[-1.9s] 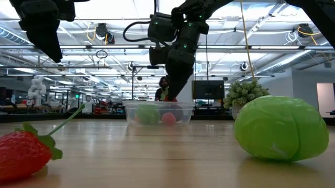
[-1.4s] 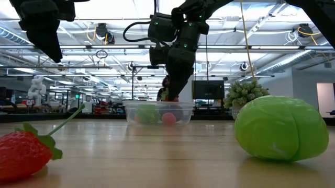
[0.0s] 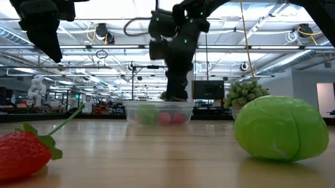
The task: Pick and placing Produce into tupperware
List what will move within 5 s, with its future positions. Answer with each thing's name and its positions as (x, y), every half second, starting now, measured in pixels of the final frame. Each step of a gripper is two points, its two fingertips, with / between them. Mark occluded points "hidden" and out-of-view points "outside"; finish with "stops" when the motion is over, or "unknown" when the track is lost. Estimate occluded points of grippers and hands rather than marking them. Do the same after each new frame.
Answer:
robot's left gripper: (59, 63)/(60, 60) (63, 61)/(64, 57) (68, 70)/(62, 61) (37, 48)/(9, 19) (41, 66)/(20, 55) (49, 68)/(33, 64) (45, 70)/(27, 64) (46, 69)/(28, 64) (52, 71)/(39, 67) (57, 72)/(45, 68) (57, 72)/(45, 68)
robot's right gripper: (168, 93)/(169, 97) (188, 69)/(179, 81) (233, 66)/(219, 80) (244, 59)/(233, 77) (251, 15)/(256, 55) (284, 19)/(306, 54) (311, 53)/(318, 80) outside (282, 67)/(275, 86) (261, 60)/(262, 85) (303, 109)/(291, 124)

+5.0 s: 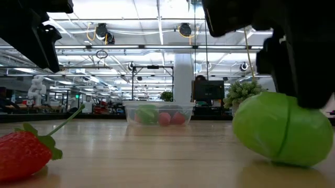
green toy cabbage: (283, 130) (234, 122) (207, 123) stops
robot's left gripper: (57, 72)/(45, 68) (63, 73)/(53, 70) (65, 74)/(55, 71) (64, 74)/(54, 72) (64, 74)/(55, 71) (64, 74)/(55, 71) (64, 74)/(55, 71) (65, 74)/(56, 71) (67, 73)/(58, 71) stops
robot's right gripper: (303, 109)/(291, 124) (301, 131)/(288, 141) (251, 99)/(252, 113) (235, 14)/(238, 49) (225, 17)/(230, 50) (220, 15)/(228, 53) (222, 12)/(231, 53) (238, 31)/(246, 75) (231, 38)/(243, 78) (204, 3)/(219, 56) (201, 19)/(218, 64)

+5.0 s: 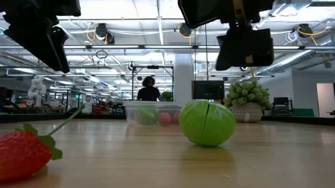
robot's left gripper: (67, 73)/(59, 71) (72, 71)/(65, 70) (71, 71)/(64, 70) (71, 71)/(64, 70) (71, 72)/(64, 70) (72, 72)/(65, 70) (73, 71)/(67, 70) (73, 71)/(67, 70) (73, 71)/(67, 70) (73, 71)/(67, 70) (68, 73)/(62, 75)
robot's right gripper: (201, 19)/(218, 64) (237, 54)/(254, 84) outside/(206, 13) outside outside (213, 44)/(219, 61) (189, 43)/(195, 58) (166, 36)/(178, 55) outside/(131, 23) outside/(141, 31) outside/(147, 34)

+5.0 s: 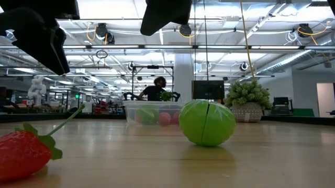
green toy cabbage: (207, 123) (207, 123) (206, 123) (204, 124) (203, 124) (196, 112) (189, 100) (181, 94) (172, 89) (163, 85) (164, 91)
robot's right gripper: outside/(147, 34) (175, 44)/(180, 69) (208, 99)/(208, 109) (208, 118)/(208, 125) (208, 124)/(207, 131) (202, 122)/(202, 129) (196, 104)/(197, 114) (164, 52)/(170, 61) (160, 72)/(166, 75) (161, 83)/(166, 85) (170, 102)/(175, 102)

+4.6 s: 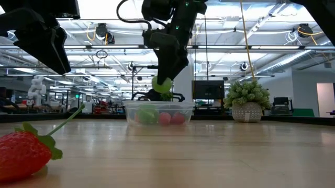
green toy cabbage: (162, 84) (165, 93) (168, 102) (170, 108) stops
robot's left gripper: (69, 72)/(64, 75) (70, 72)/(64, 74) (70, 72)/(65, 74) (71, 72)/(65, 74) (70, 72)/(65, 74) (70, 72)/(65, 74) (74, 71)/(69, 70) (87, 61)/(85, 55) stops
robot's right gripper: (161, 84)/(166, 86) (170, 102)/(174, 101) (169, 102)/(175, 102) (167, 95)/(173, 96) (189, 49)/(195, 58) outside/(295, 17) outside outside outside outside outside

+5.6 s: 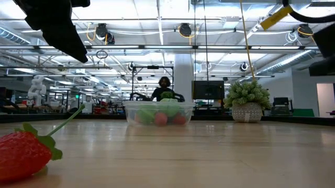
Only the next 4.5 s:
green toy cabbage: (169, 108) (169, 108) (169, 108) (169, 108) (169, 108) (169, 108) (169, 108) (169, 108) (169, 108) (165, 115)
red toy strawberry: hidden hidden (187, 26) (173, 50) (159, 74) (165, 82) (168, 91) (167, 94) (167, 94) (170, 100)
pink round toy fruit: (161, 119) (161, 119) (161, 119) (161, 119) (161, 119) (161, 119) (161, 119) (160, 119) (160, 119) (149, 119)
green toy vegetable: (149, 114) (149, 114) (149, 114) (149, 114) (149, 114) (149, 114) (149, 114) (148, 114) (148, 114) (141, 114)
robot's left gripper: (87, 62)/(85, 55) (87, 62)/(85, 55) (85, 63)/(82, 56) (77, 68)/(73, 63) (68, 75)/(64, 75) (71, 77)/(68, 77) stops
robot's right gripper: outside (298, 55)/(283, 64) (183, 27)/(180, 32) (149, 56)/(150, 57) (159, 77)/(159, 79) (163, 83)/(163, 85) (167, 93)/(166, 94) (166, 96)/(166, 97) (166, 96)/(166, 97) (170, 104)/(170, 105)

